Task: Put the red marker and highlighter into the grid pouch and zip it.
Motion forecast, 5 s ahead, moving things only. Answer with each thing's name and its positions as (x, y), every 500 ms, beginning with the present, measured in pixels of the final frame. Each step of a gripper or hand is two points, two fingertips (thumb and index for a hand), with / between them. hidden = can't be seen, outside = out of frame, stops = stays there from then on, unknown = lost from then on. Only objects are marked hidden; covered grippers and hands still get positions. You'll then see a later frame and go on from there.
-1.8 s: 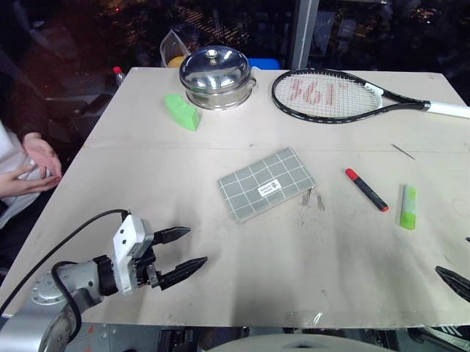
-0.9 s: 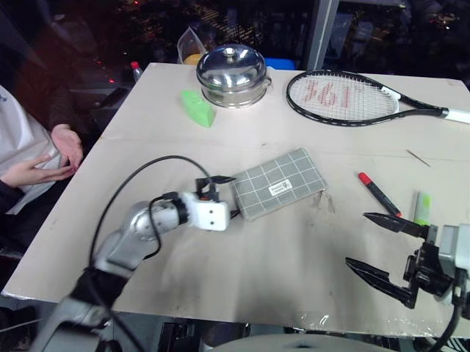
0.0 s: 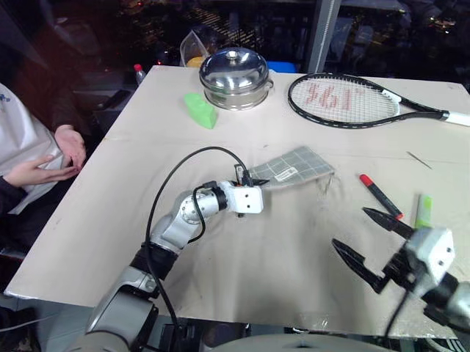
red and black marker: (381, 197) (373, 193) (367, 191) (367, 191) (367, 191) (367, 191) (367, 191) (367, 191) (367, 191) hidden hidden
green highlighter: (423, 216) (416, 212) (410, 208) stops
right gripper: (362, 208)/(332, 240) (344, 190)/(326, 206) (330, 176)/(323, 179) (329, 175)/(326, 178) (318, 180)/(315, 183) (309, 185)/(306, 188) (307, 190)/(305, 193) (305, 192)/(303, 195) (303, 191)/(300, 194) (310, 188)/(307, 191) (317, 185)/(313, 188)
hand on the left: (54, 157)/(76, 169) (43, 163)/(67, 174) (35, 168)/(59, 177) stops
hand on the right: (84, 153)/(79, 171) (73, 157)/(69, 175) (65, 160)/(61, 178) stops

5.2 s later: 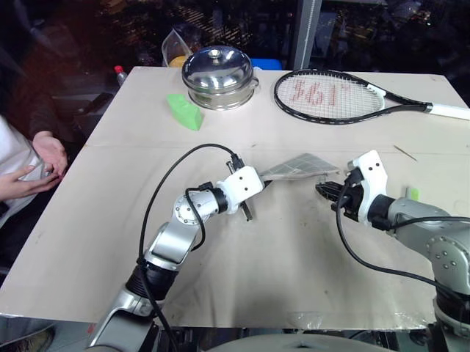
gray grid zipper pouch: (296, 169) (297, 172) (296, 173) (295, 175) (296, 175) (296, 175) (297, 176) (296, 178) (295, 179) (291, 177) (285, 180)
left gripper: (270, 178)/(272, 180) (270, 176)/(272, 178) (271, 181)/(273, 183) (272, 186)/(274, 188) (270, 186)/(272, 189) (270, 186)/(272, 188) (269, 188)/(271, 190) (268, 190)/(270, 192) (267, 190)/(268, 194) (267, 187)/(267, 195) (264, 192)/(265, 197)
right gripper: (319, 183)/(315, 186) (312, 181)/(309, 185) (296, 180)/(293, 183) (279, 178)/(277, 181) (278, 191)/(272, 196) (301, 189)/(293, 196) (305, 177)/(302, 179) (302, 180)/(300, 182) (299, 179)/(294, 184) (292, 173)/(281, 187) (291, 171)/(281, 191)

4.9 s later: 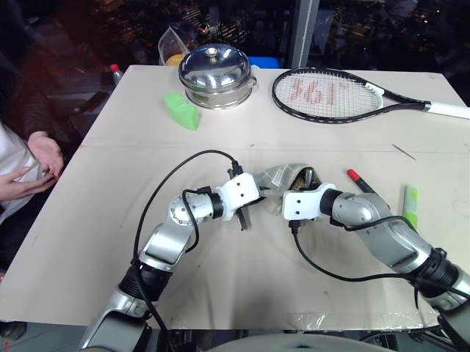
gray grid zipper pouch: (285, 180) (286, 177) (286, 173) (285, 171) (287, 169) (290, 169) (292, 170) stops
red and black marker: (367, 191) (367, 191) (369, 191) (380, 205) (341, 191) (335, 182) (341, 178) (340, 177) hidden hidden hidden
left gripper: (264, 192)/(266, 197) (261, 190)/(263, 194) (260, 188)/(262, 190) (259, 187)/(262, 189) (266, 185)/(268, 187) (271, 183)/(274, 186) (272, 184)/(274, 186) (271, 185)/(273, 187) (269, 184)/(271, 186) (267, 184)/(269, 186) (268, 181)/(270, 183)
right gripper: (283, 174)/(275, 191) (323, 162)/(305, 191) (358, 177)/(341, 197) (371, 195)/(365, 202) (335, 186)/(333, 192) (328, 179)/(326, 184) (334, 175)/(333, 181) (334, 173)/(331, 181) (343, 167)/(332, 183) (352, 162)/(334, 186) (405, 179)/(380, 193)

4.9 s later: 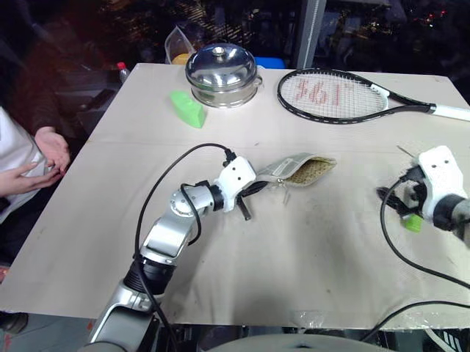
gray grid zipper pouch: (295, 170) (297, 168) (297, 169) (297, 174) (291, 173) (289, 170) (288, 168) stops
green highlighter: (413, 210) (409, 207) (363, 197) (338, 183) hidden hidden hidden hidden hidden hidden hidden
left gripper: (267, 180)/(269, 183) (272, 181)/(274, 183) (272, 181)/(274, 183) (271, 188)/(273, 191) (272, 189)/(274, 191) (266, 186)/(269, 188) (268, 184)/(270, 186) (263, 185)/(265, 187) (259, 185)/(261, 187) (263, 184)/(265, 186) (265, 183)/(267, 185)
right gripper: (402, 173)/(377, 190) (413, 203)/(393, 205) (364, 198)/(360, 206) (341, 185)/(338, 192) (302, 178)/(299, 187) (312, 190)/(306, 212) (291, 186)/(284, 198) (325, 175)/(321, 179) (356, 170)/(352, 174) (305, 178)/(296, 185) (271, 184)/(265, 188)
hand on the left: (37, 164)/(60, 170) (36, 166)/(58, 172) (30, 170)/(51, 177) (33, 167)/(54, 172) (34, 166)/(55, 171) (34, 168)/(55, 173) (36, 167)/(57, 173) (36, 167)/(56, 173) (32, 171)/(50, 177) (35, 169)/(48, 179) (37, 168)/(48, 181)
hand on the right: (68, 154)/(64, 172) (67, 156)/(62, 175) (60, 161)/(56, 179) (64, 158)/(59, 176) (63, 156)/(58, 174) (63, 157)/(59, 176) (63, 157)/(61, 175) (64, 157)/(60, 175) (59, 158)/(55, 176) stops

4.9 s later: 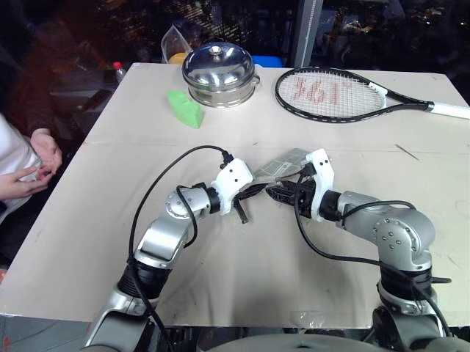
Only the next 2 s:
gray grid zipper pouch: (285, 168) (285, 167) (287, 168) (290, 174) (283, 186)
left gripper: (265, 183)/(267, 185) (266, 183)/(268, 185) (266, 183)/(268, 185) (264, 184)/(264, 193) (256, 189)/(262, 215)
right gripper: (271, 184)/(265, 189) (271, 182)/(267, 186) (293, 178)/(291, 181) (339, 178)/(332, 183) (355, 194)/(337, 210)

